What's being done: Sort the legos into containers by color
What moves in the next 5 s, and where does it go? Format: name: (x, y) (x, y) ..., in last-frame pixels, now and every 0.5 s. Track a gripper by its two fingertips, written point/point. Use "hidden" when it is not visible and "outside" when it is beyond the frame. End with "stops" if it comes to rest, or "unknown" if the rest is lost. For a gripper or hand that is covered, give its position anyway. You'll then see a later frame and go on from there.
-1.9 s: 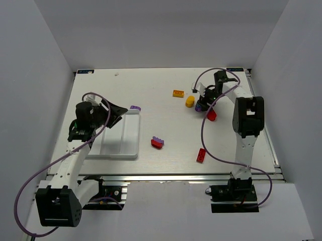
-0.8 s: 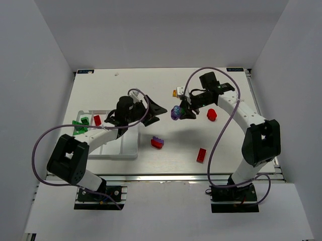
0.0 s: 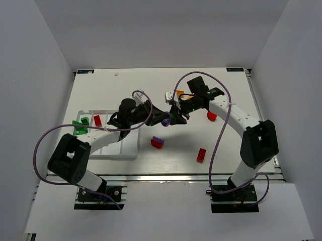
chunky purple brick: (167, 119) (153, 115) (122, 117) (118, 120) (118, 123) hidden (117, 124) stops
green brick: (172, 118) (174, 121) (174, 121) (168, 122) (161, 122) (149, 117) (144, 108) (139, 107) (127, 110) (115, 112) (103, 116)
robot's left gripper: (167, 118)/(169, 115) (153, 114)/(155, 110) (119, 116)/(124, 112) (108, 121)/(117, 116) (105, 115)/(119, 107) (126, 125)/(132, 115) (134, 109)/(133, 102) (135, 107)/(132, 102) (137, 108)/(136, 105) (135, 107)/(135, 105) (92, 126)/(95, 122)
robot's right gripper: (170, 124)/(169, 115) (171, 127)/(170, 118) (171, 126)/(171, 118) (171, 125)/(171, 117) (163, 128)/(162, 119) (146, 123)/(144, 113) (140, 114)/(139, 105) (136, 112)/(135, 102) (131, 114)/(131, 104) (133, 114)/(134, 98) (157, 107)/(158, 104)

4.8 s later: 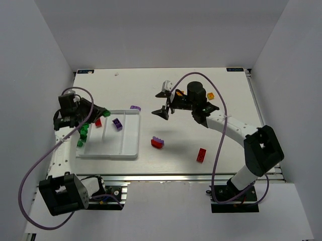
green brick: (106, 113) (96, 122) (86, 131) (80, 137) (80, 137) hidden (80, 137) stops
flat purple brick: (135, 108) (135, 108) (135, 108) (135, 108) (135, 108) (135, 108) (135, 108) (135, 108) (139, 108) (144, 108) (146, 108)
robot's left gripper: (103, 113)/(105, 109) (79, 140)/(83, 137) (74, 139)/(77, 137) (71, 137)/(78, 134) (73, 128)/(77, 125) (117, 107)/(131, 100) (125, 101)/(139, 96) (127, 107)/(140, 103) (131, 110)/(143, 106) (140, 110)/(152, 107) (140, 109)/(152, 109)
robot's right gripper: (151, 112)/(155, 97) (161, 107)/(161, 107) (162, 107)/(162, 107) (166, 107)/(166, 107) (163, 114)/(166, 103) (161, 113)/(165, 102) (164, 115)/(169, 105) (165, 115)/(170, 105) (167, 115)/(172, 105) stops

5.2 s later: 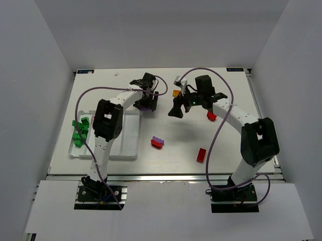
flat purple brick: (145, 108) (145, 107) (145, 108) (145, 109) (144, 107) (134, 111) (115, 131) (114, 136) stops
robot's left gripper: (140, 109)/(152, 111) (140, 102)/(152, 108) (144, 104)/(153, 109) (143, 111)/(149, 114) (146, 105)/(151, 107) (125, 112)/(131, 112) (110, 134)/(116, 133) (106, 132)/(121, 127) (120, 119)/(131, 113) (125, 125)/(134, 117) (123, 127)/(133, 119)
robot's right gripper: (168, 114)/(174, 104) (169, 113)/(175, 104) (170, 112)/(176, 103) (170, 112)/(176, 103) (171, 112)/(176, 103) (175, 112)/(176, 111) (172, 121)/(175, 114) (174, 130)/(175, 117) (196, 158)/(188, 144) (168, 149)/(163, 135) (153, 150)/(155, 136)

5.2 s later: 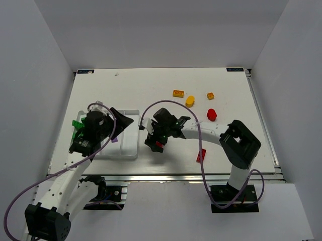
curved red brick: (156, 144) (156, 144) (154, 134) (152, 122) (151, 121) (151, 122) (148, 127) (146, 132) (148, 136) stops
scalloped purple brick: hidden hidden hidden (153, 118) (152, 117) (152, 119) (150, 123) (148, 128) (151, 133) stops
robot's left gripper: (123, 128)/(132, 120) (125, 133)/(133, 124) (134, 131)/(140, 123) (147, 124)/(152, 119) (148, 124)/(152, 119) (149, 123)/(152, 121) (148, 126)/(151, 125) (143, 131)/(147, 134) (146, 134)/(150, 137) stops
robot's right gripper: (153, 150)/(156, 136) (157, 148)/(159, 140) (156, 135)/(159, 128) (151, 126)/(154, 118) (150, 126)/(153, 118) (150, 127)/(152, 119) (153, 139)/(153, 123) (159, 134)/(154, 119) (154, 139)/(148, 127) (151, 139)/(147, 131) (154, 141)/(148, 133)

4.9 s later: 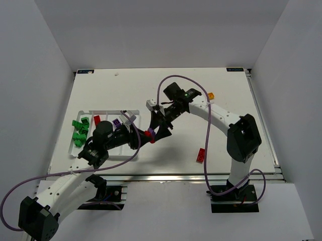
curved red brick: (149, 137) (150, 138) (148, 138) (136, 134) (111, 133) (96, 133) (93, 133) (93, 133) (93, 133) hidden hidden
scalloped purple brick: (152, 133) (153, 134) (153, 133) (159, 128) (159, 124) (151, 125) (138, 130) (114, 138) (108, 151) stops
robot's left gripper: (148, 134)/(152, 138) (149, 135)/(152, 139) (147, 134)/(151, 139) (137, 134)/(142, 136) (100, 130)/(105, 126) (91, 131)/(96, 128) (85, 129)/(100, 119) (70, 128)/(84, 114) (72, 130)/(86, 116) (105, 122)/(109, 119) (122, 127)/(131, 122)
robot's right gripper: (153, 140)/(148, 133) (153, 139)/(149, 134) (153, 137)/(150, 132) (159, 130)/(157, 126) (157, 125)/(156, 120) (154, 127)/(154, 122) (139, 132)/(139, 127) (111, 137)/(113, 133) (107, 144)/(113, 134) (150, 117)/(151, 107) (195, 146)/(190, 131)

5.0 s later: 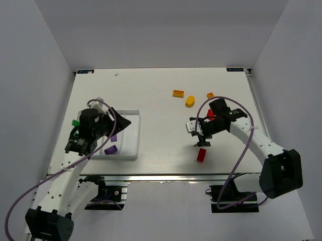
rectangular red brick: (201, 155) (201, 155) (201, 155) (199, 154) (185, 142) (167, 129) (161, 127) (160, 125) (157, 127) (124, 125) (100, 134)
robot's left gripper: (121, 127)/(130, 121) (122, 127)/(133, 122) (120, 131)/(130, 125) (121, 131)/(131, 125) (132, 126)/(141, 124) (144, 122)/(152, 124) (152, 118)/(159, 121) (154, 118)/(160, 120) (155, 120)/(158, 121) (122, 117)/(128, 116) (94, 134)/(100, 131)
robot's right gripper: (193, 146)/(188, 130) (208, 154)/(198, 143) (206, 159)/(196, 150) (205, 157)/(200, 153) (186, 138)/(184, 133) (167, 135)/(166, 131) (160, 128)/(159, 125) (159, 126)/(158, 124) (160, 128)/(156, 122) (167, 136)/(167, 125) (173, 120)/(173, 118)

